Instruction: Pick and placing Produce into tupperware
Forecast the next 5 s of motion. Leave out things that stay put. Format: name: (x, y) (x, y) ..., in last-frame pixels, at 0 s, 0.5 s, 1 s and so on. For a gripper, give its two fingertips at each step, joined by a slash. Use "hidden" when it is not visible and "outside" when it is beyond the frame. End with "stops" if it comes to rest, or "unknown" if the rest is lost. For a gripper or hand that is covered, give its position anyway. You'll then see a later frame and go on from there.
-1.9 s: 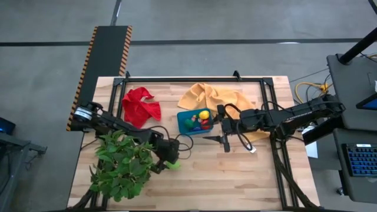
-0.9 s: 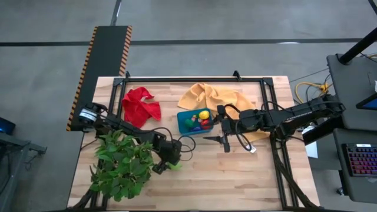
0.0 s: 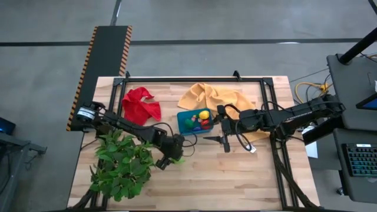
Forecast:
light green toy vegetable: (178, 160) (188, 139) (195, 123) (197, 122) (199, 121) (196, 122) stops
robot's left gripper: (181, 157)/(175, 164) (190, 136)/(186, 144) (196, 119)/(193, 127) (198, 116)/(196, 124) (201, 111)/(200, 122) (200, 104)/(198, 118) (170, 102)/(167, 117) (143, 112)/(141, 124) (136, 115)/(136, 116) (142, 115)/(142, 115) (148, 118)/(148, 118)
robot's right gripper: (203, 137)/(202, 127) (206, 135)/(204, 124) (207, 135)/(206, 124) (207, 135)/(206, 125) (207, 135)/(206, 125) (209, 129)/(208, 119) (213, 127)/(213, 117) (213, 128)/(213, 117) (213, 126)/(213, 116) (212, 121)/(212, 111) (212, 118)/(213, 108)

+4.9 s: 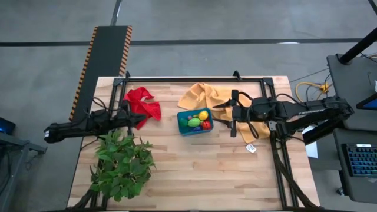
robot's right gripper: (212, 118)/(213, 108) (210, 122)/(210, 112) (223, 120)/(223, 120) (230, 118)/(230, 118) (234, 115)/(234, 115) (237, 120)/(237, 120) stops

